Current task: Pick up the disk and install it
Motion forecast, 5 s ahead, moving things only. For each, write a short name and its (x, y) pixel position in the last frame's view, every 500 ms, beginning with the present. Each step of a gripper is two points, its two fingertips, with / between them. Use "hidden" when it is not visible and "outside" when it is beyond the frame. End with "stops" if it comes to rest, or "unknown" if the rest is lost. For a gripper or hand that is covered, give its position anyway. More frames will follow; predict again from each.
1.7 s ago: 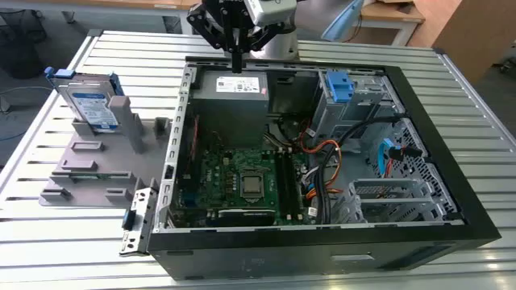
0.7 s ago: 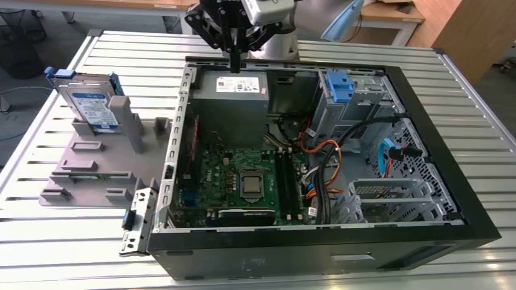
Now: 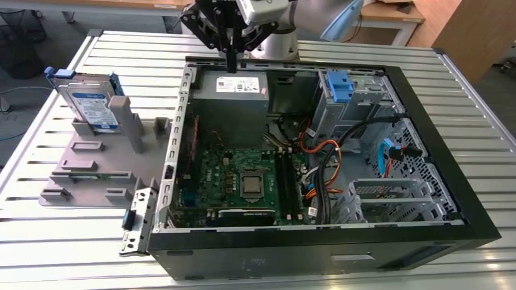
gripper: (235, 70)/(235, 70) (230, 70)/(229, 70) (224, 70)/(223, 70) (219, 70)/(219, 70) (218, 70)/(218, 70) (217, 70)/(217, 70) (216, 70)/(216, 70) (215, 70)/(215, 70) stops

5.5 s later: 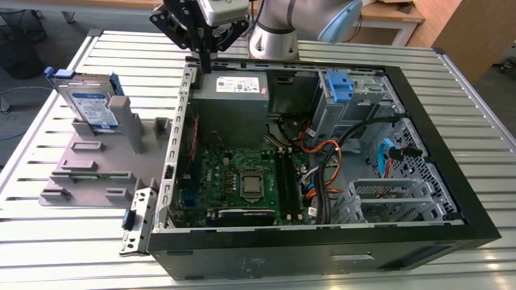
gripper: (210, 70)/(210, 70) (210, 70)/(209, 70) (209, 70)/(208, 70) (207, 70)/(206, 70) (205, 70)/(205, 70) (204, 70)/(204, 70) (204, 70)/(204, 70) (203, 70)/(203, 70) (199, 70)/(198, 70) (194, 70)/(193, 70) (188, 70)/(188, 70)

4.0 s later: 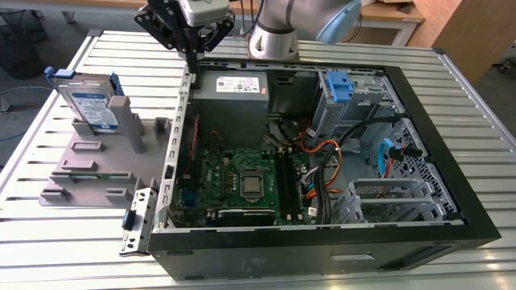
gripper: (199, 70)/(198, 70) (194, 70)/(193, 70) (188, 70)/(188, 70) (183, 70)/(182, 70) (177, 70)/(177, 70) (172, 70)/(171, 70) (167, 70)/(166, 70) (162, 70)/(162, 70) (157, 70)/(157, 70) (153, 70)/(152, 70) (148, 70)/(148, 70)

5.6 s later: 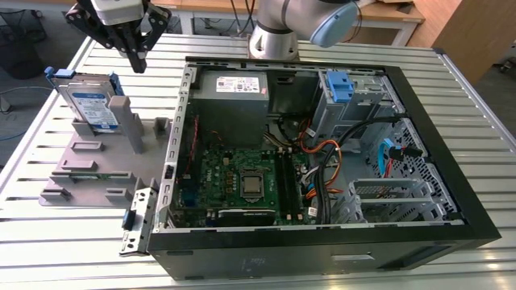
gripper: (144, 70)/(144, 70) (142, 70)/(141, 70) (140, 70)/(140, 70) (140, 70)/(139, 70) (137, 70)/(137, 70) (134, 70)/(134, 70) (131, 70)/(131, 70) (128, 70)/(128, 70) (125, 70)/(125, 70) (122, 70)/(122, 70) (119, 70)/(118, 70)

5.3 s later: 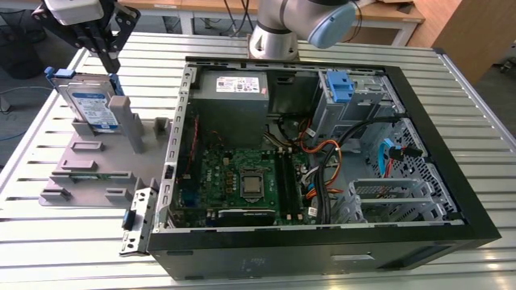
gripper: (118, 70)/(117, 70) (117, 70)/(116, 70) (117, 70)/(116, 70) (117, 70)/(116, 70) (113, 70)/(113, 70) (108, 69)/(108, 69) (104, 68)/(103, 68) (102, 67)/(101, 67) (102, 66)/(101, 66) (99, 65)/(98, 65) (92, 65)/(92, 65)

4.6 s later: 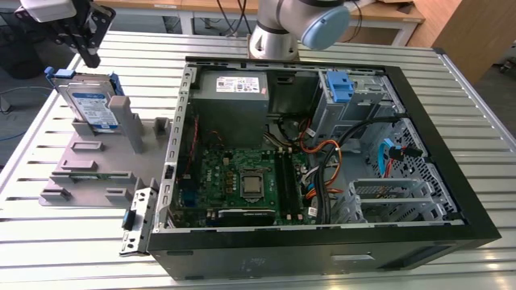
gripper: (97, 65)/(97, 65) (91, 65)/(91, 65) (86, 66)/(85, 66) (84, 67)/(84, 67) (83, 67)/(83, 67) (82, 67)/(82, 67) (83, 68)/(82, 68) (84, 69)/(83, 69) (82, 69)/(82, 69) stops

